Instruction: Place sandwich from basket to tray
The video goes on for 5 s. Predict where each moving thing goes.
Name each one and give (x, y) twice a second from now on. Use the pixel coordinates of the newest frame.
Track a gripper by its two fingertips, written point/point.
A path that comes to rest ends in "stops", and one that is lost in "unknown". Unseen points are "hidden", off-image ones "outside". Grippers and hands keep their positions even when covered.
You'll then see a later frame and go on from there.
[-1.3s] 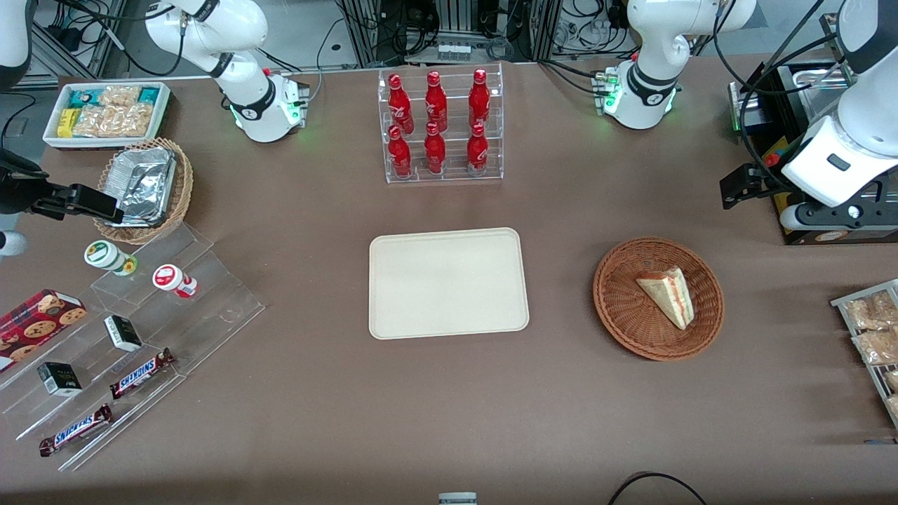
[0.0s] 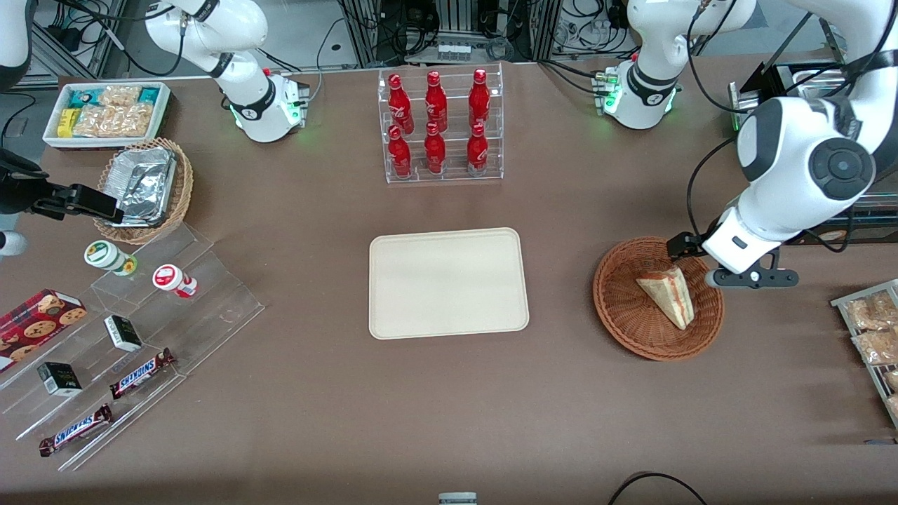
triangular sandwich: (669, 296) (669, 296) (669, 296) (669, 296) (669, 296) (669, 296) (673, 299) (620, 298) (561, 297) (519, 293) (491, 288)
gripper: (675, 258)/(721, 258) (668, 265)/(710, 262) (671, 279)/(706, 260) (669, 284)/(699, 262) (661, 292)/(690, 270) (659, 290)/(678, 273) (667, 288)/(675, 281) (643, 281)/(649, 278) (569, 274)/(575, 273) (498, 273)/(504, 271) (458, 264)/(464, 262)

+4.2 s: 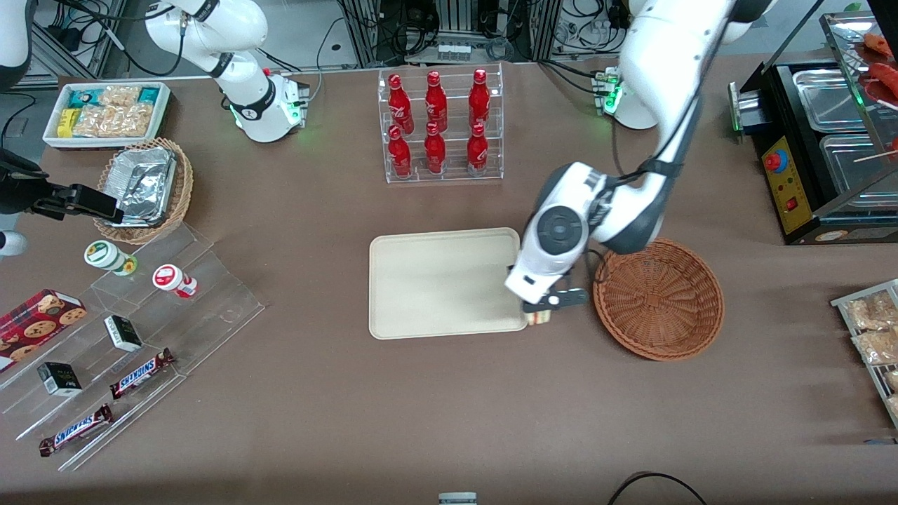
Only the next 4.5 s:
triangular sandwich: (535, 296) (507, 291) (479, 286) (456, 282) stops
gripper: (534, 276)/(540, 275) (476, 267)/(482, 266) (453, 265)/(459, 264) (452, 267)/(457, 265) (439, 273)/(464, 264) (435, 274)/(474, 265) (456, 271)/(498, 261) (487, 283)/(533, 270) (534, 286)/(582, 276) (611, 275)/(662, 268)

